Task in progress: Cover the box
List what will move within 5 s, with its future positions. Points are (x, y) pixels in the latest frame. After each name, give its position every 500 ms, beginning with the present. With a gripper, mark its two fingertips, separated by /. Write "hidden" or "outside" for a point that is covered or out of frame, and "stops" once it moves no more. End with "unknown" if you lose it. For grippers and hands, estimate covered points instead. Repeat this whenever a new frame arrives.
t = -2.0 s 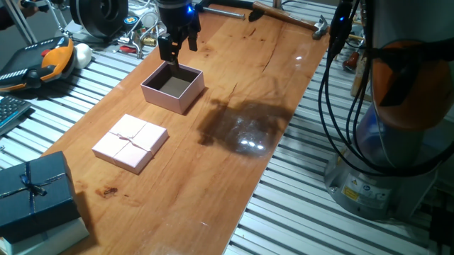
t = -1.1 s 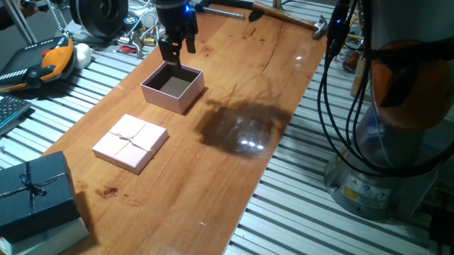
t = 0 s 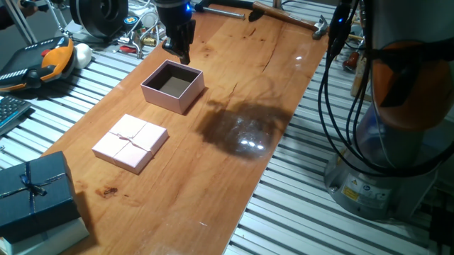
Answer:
black robot gripper: (185, 64)/(187, 62) (185, 66)/(186, 64) (184, 66)/(185, 64) (185, 68)/(186, 66) (187, 74)/(189, 71) (189, 79)/(190, 76) (187, 88)/(188, 86) (182, 97)/(183, 95) (172, 104)/(173, 102) (166, 108)/(167, 106) (162, 110)/(163, 108)

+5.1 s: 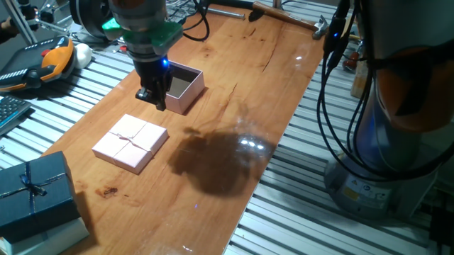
black robot gripper: (161, 110)/(162, 108) (161, 110)/(162, 108) (161, 110)/(162, 108) (159, 112)/(160, 110) (151, 117)/(153, 115) (144, 123)/(146, 121) (142, 128)/(143, 126) (141, 131)/(143, 129) (141, 131)/(143, 129) (141, 132)/(142, 130) (138, 136)/(139, 134)

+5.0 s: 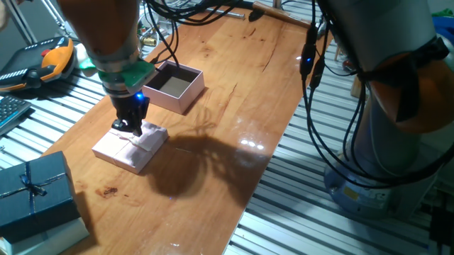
black robot gripper: (138, 136)/(139, 134) (136, 137)/(137, 135) (135, 138)/(136, 136) (133, 139)/(134, 137) (131, 141)/(132, 139) (130, 142)/(132, 139) (125, 145)/(135, 133) stops

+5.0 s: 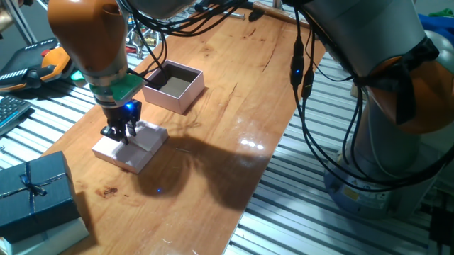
pink box lid with ribbon: (131, 142) (131, 142) (131, 142) (131, 142) (130, 142) (130, 142) (131, 137) (133, 134) (134, 131) (135, 129) (136, 127)
black robot gripper: (126, 144)/(134, 135) (127, 143)/(133, 136) (128, 142)/(131, 138) (128, 141)/(131, 138) (128, 140)/(131, 136) (129, 137)/(132, 134) (130, 132)/(133, 129) (132, 128)/(135, 126) (133, 126)/(136, 123) (135, 123)/(137, 120) (135, 122)/(138, 119)

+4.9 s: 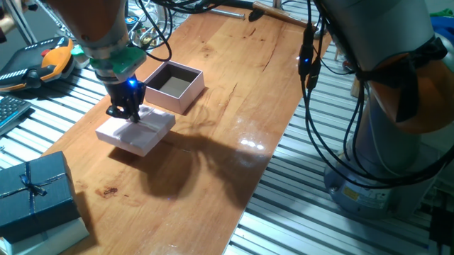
pink box lid with ribbon: (135, 127) (137, 125) (138, 115) (146, 103) (154, 94) (159, 92) (160, 92) (160, 92) (162, 84) (166, 74) (172, 67)
black robot gripper: (135, 123)/(138, 120) (135, 120)/(138, 117) (137, 109)/(140, 106) (145, 97)/(148, 94) (154, 89)/(157, 86) (159, 87)/(162, 84) (160, 86)/(163, 83) (160, 86)/(163, 83) (161, 77)/(164, 74) (165, 68)/(167, 65) (171, 61)/(174, 58)

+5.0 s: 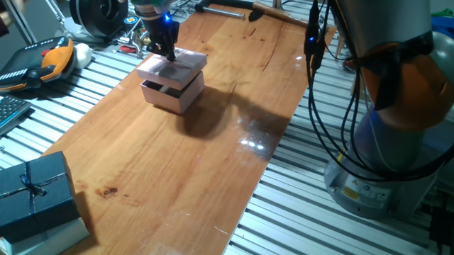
black robot gripper: (171, 61)/(174, 58) (172, 62)/(175, 59) (171, 64)/(174, 61) (171, 64)/(174, 61) (170, 64)/(173, 61) (170, 66)/(173, 63) (170, 67)/(172, 64) stops

